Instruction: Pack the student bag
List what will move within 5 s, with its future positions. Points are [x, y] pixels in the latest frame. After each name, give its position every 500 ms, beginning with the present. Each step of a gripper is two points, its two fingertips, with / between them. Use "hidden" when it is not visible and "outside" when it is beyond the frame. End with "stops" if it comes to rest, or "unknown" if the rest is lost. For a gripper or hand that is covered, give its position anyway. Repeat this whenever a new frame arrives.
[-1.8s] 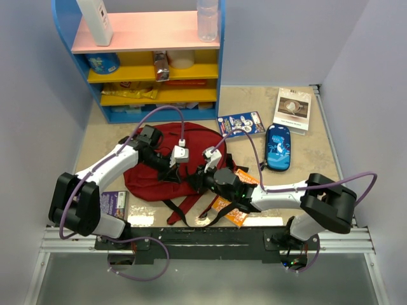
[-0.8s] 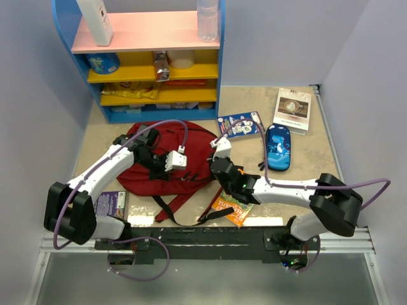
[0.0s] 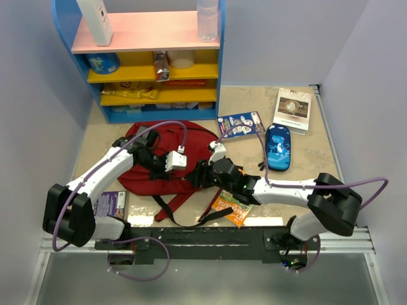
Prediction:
robot's right gripper: [187, 176]/[197, 174] [192, 179]/[200, 177] [188, 182]/[196, 181] [183, 177]/[188, 177] [184, 177]/[193, 176] [187, 180]/[195, 179] [190, 177]/[201, 176] [186, 180]/[195, 180] [185, 182]/[188, 183] [185, 182]/[185, 182] [186, 178]/[186, 178]

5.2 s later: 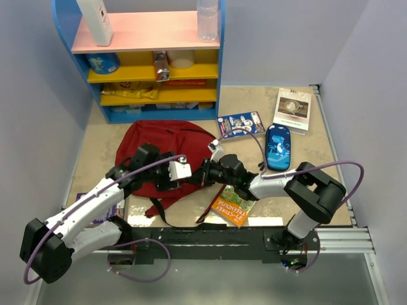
robot's left gripper: [170, 163]/[173, 182] [179, 167]/[182, 189] [181, 182]/[181, 182] [180, 182]/[180, 182] [177, 183]/[177, 183] [173, 179]/[172, 186] [185, 148]/[189, 171] [190, 162]/[195, 183] [195, 174]/[196, 180] [193, 179]/[193, 179] [188, 189]/[188, 190]
robot's right gripper: [186, 179]/[186, 179] [185, 179]/[185, 179] [188, 179]/[188, 179] [199, 172]/[199, 172] [208, 162]/[208, 162] [212, 157]/[212, 157] [202, 164]/[202, 164] [202, 165]/[202, 165] [200, 167]/[200, 167] [206, 162]/[206, 162] [216, 151]/[216, 151]

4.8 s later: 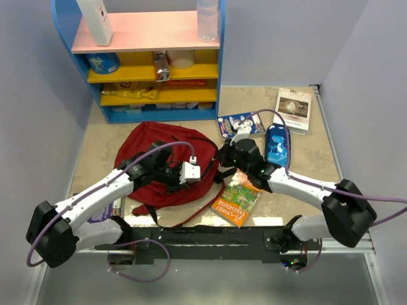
red backpack: [167, 165] [166, 168] [165, 169] [165, 169] [165, 167] [165, 166] [165, 163] [163, 158] stops
robot's left gripper: [190, 188]/[190, 188] [187, 196]/[187, 196] [188, 197]/[188, 197] [189, 199]/[188, 199] [189, 189]/[188, 199] [186, 187]/[186, 190] [181, 169]/[181, 169] [170, 163]/[170, 163] [169, 156]/[169, 156] [141, 130]/[158, 148] [82, 157]/[102, 166]
robot's right gripper: [217, 153]/[217, 153] [216, 143]/[216, 143] [205, 136]/[205, 136] [199, 135]/[199, 135] [201, 126]/[220, 125] [216, 144]/[233, 146] [222, 149]/[233, 150] [201, 164]/[206, 164] [205, 172]/[206, 172] [212, 155]/[221, 154] [177, 182]/[187, 177]

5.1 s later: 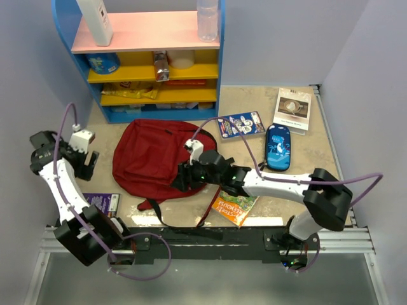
purple book: [93, 208] [93, 208] [93, 208] [93, 208] [93, 208] [98, 208] [103, 207] [104, 207] [104, 207] [109, 207] [113, 207]
robot's left gripper: [71, 167]/[92, 174] [60, 200]/[81, 204] [68, 208]/[87, 211] [64, 205]/[83, 208] [69, 205]/[87, 210] [87, 202]/[102, 211] [100, 205]/[111, 214] [74, 188]/[90, 198] [71, 204]/[89, 211] [84, 204]/[100, 212] [90, 205]/[99, 212]
robot's right gripper: [171, 185]/[181, 179] [161, 192]/[169, 186] [161, 191]/[169, 185] [161, 191]/[168, 185] [161, 189]/[168, 184] [159, 191]/[167, 185] [131, 209]/[145, 200] [127, 210]/[141, 203] [126, 210]/[140, 203] [122, 211]/[137, 205] [124, 208]/[140, 204]

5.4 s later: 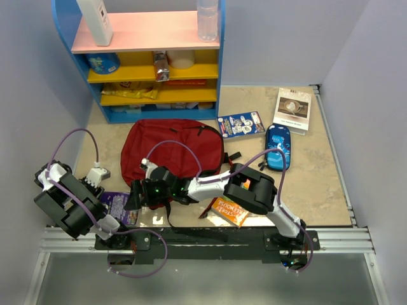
purple book: [114, 207] [110, 205] [128, 196] [128, 201] [128, 201] [128, 202] [127, 203] [141, 189] [209, 129] [252, 140] [263, 141]
robot's left gripper: [91, 206]/[99, 212] [94, 204]/[100, 209] [124, 176]/[124, 176] [125, 179]/[125, 179] [115, 186]/[115, 186] [117, 199]/[117, 199] [118, 199]/[118, 199] [112, 184]/[116, 188] [152, 146]/[158, 160] [201, 157]/[206, 176] [209, 156]/[213, 171]
robot's right gripper: [124, 208]/[140, 204] [115, 207]/[127, 199] [126, 184]/[138, 177] [153, 180]/[168, 174] [143, 195]/[158, 187] [142, 193]/[155, 185] [141, 196]/[149, 193] [145, 194]/[147, 193] [220, 132]/[223, 132] [265, 149]/[268, 150] [270, 150]/[274, 151]

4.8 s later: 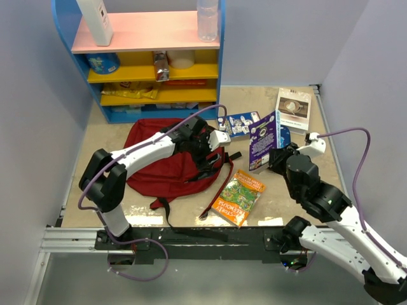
red backpack: [174, 158] [174, 158] [171, 155] [164, 160] [160, 162] [157, 165] [155, 170] [152, 180] [152, 184] stops
purple book: [265, 141] [260, 142] [241, 146] [215, 164] [204, 172] [196, 178] hidden hidden hidden hidden hidden
robot's left gripper: [207, 153]/[211, 169] [210, 165]/[210, 165] [189, 146]/[189, 146] [175, 161]/[175, 161] [177, 162]/[177, 162] [184, 169]/[184, 169] [184, 191]/[184, 191] [183, 195]/[183, 195] [182, 194]/[182, 194] stops
robot's right gripper: [272, 149]/[275, 151] [268, 149]/[272, 151] [256, 152]/[259, 153] [228, 163]/[231, 163] [219, 172]/[222, 173] [203, 175]/[205, 176] [186, 158]/[187, 159] [168, 172]/[169, 172] [174, 179]/[189, 179] [193, 163]/[211, 158] [198, 170]/[214, 158]

